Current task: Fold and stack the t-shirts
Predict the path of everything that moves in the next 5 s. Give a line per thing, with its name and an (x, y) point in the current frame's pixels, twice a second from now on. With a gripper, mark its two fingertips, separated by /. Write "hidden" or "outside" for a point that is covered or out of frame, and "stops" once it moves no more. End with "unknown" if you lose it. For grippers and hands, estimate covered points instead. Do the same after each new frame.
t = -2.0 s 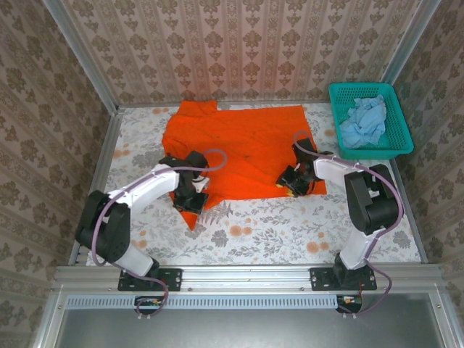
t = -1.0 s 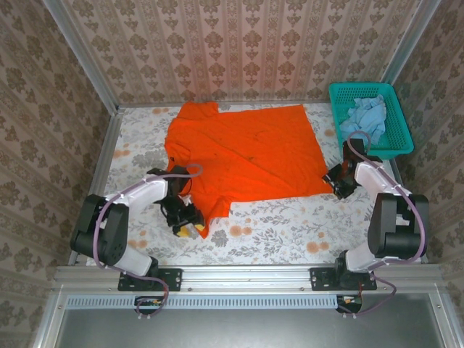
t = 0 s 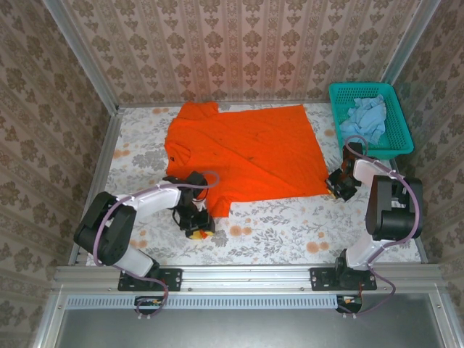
robot's left gripper: (201, 237)/(211, 235) (202, 235)/(210, 235) (204, 236)/(204, 236) (191, 223)/(191, 223) (177, 224)/(177, 224) (187, 202)/(187, 202) (188, 156)/(188, 156) (173, 138)/(186, 142) (188, 174)/(196, 173) (172, 186)/(180, 186) (157, 186)/(166, 185)
robot's right gripper: (330, 193)/(332, 194) (330, 193)/(331, 194) (330, 193)/(331, 193) (328, 194)/(329, 194) (327, 196)/(327, 196) (324, 184)/(324, 184) (320, 155)/(320, 156) (315, 145)/(324, 150) (293, 168)/(300, 171) (293, 174)/(299, 177) (292, 175)/(299, 179)

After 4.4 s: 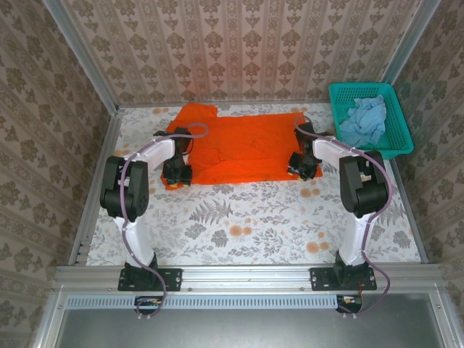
orange t-shirt: (239, 147) (240, 149) (240, 151) (239, 155) (233, 165) (227, 174) (225, 179) stops
robot's left gripper: (177, 186)/(184, 186) (159, 185)/(168, 185) (146, 185)/(161, 181) (182, 164)/(193, 163) (172, 182)/(182, 180) (160, 206)/(170, 202) (154, 200)/(166, 195) (148, 144)/(164, 136) (171, 123)/(183, 119) (178, 123)/(189, 120) (177, 125)/(185, 123)
robot's right gripper: (292, 175)/(298, 178) (293, 174)/(300, 178) (293, 181)/(302, 187) (292, 170)/(300, 176) (300, 182)/(307, 187) (299, 195)/(306, 201) (298, 207)/(308, 214) (301, 164)/(313, 173) (296, 140)/(306, 146) (291, 137)/(301, 142) (291, 136)/(301, 141)

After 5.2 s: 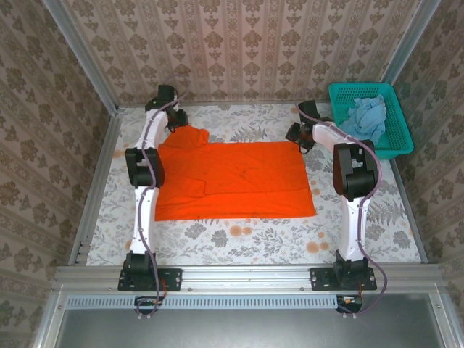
orange t-shirt: (225, 180) (225, 180) (225, 180) (225, 180) (225, 179) (225, 181) (226, 186) (227, 190) stops
robot's left gripper: (177, 124)/(184, 123) (177, 125)/(179, 124) (179, 124)/(179, 124) (179, 125)/(179, 125) (180, 123)/(180, 123) (172, 133)/(172, 133) (165, 150)/(165, 150) (151, 175)/(157, 173) (138, 163)/(152, 158) (145, 164)/(154, 160) (152, 163)/(158, 161)
robot's right gripper: (291, 137)/(300, 142) (292, 140)/(301, 144) (294, 139)/(301, 143) (298, 141)/(299, 141) (296, 142)/(297, 142) (302, 147)/(303, 147) (305, 162)/(305, 163) (309, 168)/(312, 170) (306, 168)/(311, 172) (286, 163)/(290, 166) (290, 163)/(294, 166)

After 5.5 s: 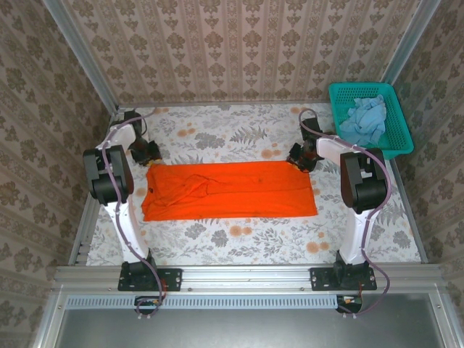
robot's left gripper: (153, 164)/(158, 161) (150, 163)/(150, 163) (148, 159)/(155, 154) (156, 165)/(163, 161) (154, 169)/(162, 165) (158, 168)/(161, 166) (152, 167)/(152, 167) (139, 155)/(146, 151) (166, 146)/(172, 143) (178, 164)/(184, 162) (178, 164)/(184, 161)
robot's right gripper: (291, 163)/(295, 166) (296, 163)/(299, 166) (296, 163)/(300, 166) (296, 163)/(300, 166) (296, 163)/(300, 166) (296, 163)/(300, 166) (299, 164)/(301, 166) (295, 157)/(302, 165) (230, 146)/(238, 149) (202, 161)/(209, 162) (197, 167)/(203, 168)

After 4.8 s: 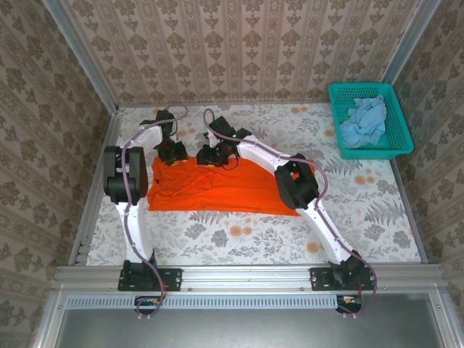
robot's right gripper: (198, 164)/(205, 165) (196, 169)/(200, 169) (198, 168)/(206, 169) (197, 166)/(205, 166) (198, 171)/(202, 171) (201, 173)/(202, 172) (206, 184)/(208, 183) (214, 194)/(217, 192) (214, 176)/(220, 175) (183, 177)/(194, 174) (191, 186)/(202, 179)

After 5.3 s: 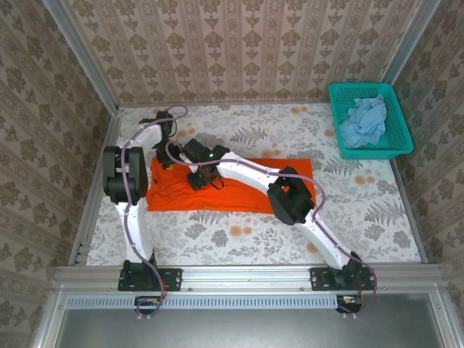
orange t-shirt: (231, 185) (231, 185) (231, 185) (231, 185) (233, 182) (237, 178) (242, 177) (247, 176) (252, 174) (254, 174) (239, 176)
robot's left gripper: (174, 168)/(184, 165) (174, 168)/(183, 165) (173, 168)/(183, 165) (173, 164)/(182, 161) (170, 171)/(178, 169) (186, 142)/(195, 138) (222, 123)/(234, 115) (204, 123)/(212, 119) (208, 136)/(215, 133) (230, 122)/(236, 117) (221, 121)/(232, 111)
robot's right gripper: (195, 185)/(200, 181) (200, 193)/(201, 192) (206, 202)/(212, 197) (252, 164)/(259, 164) (288, 164)/(294, 167) (300, 179)/(308, 184) (310, 190)/(319, 198) (272, 201)/(280, 204) (259, 215)/(266, 216) (243, 218)/(250, 220) (207, 217)/(217, 220)

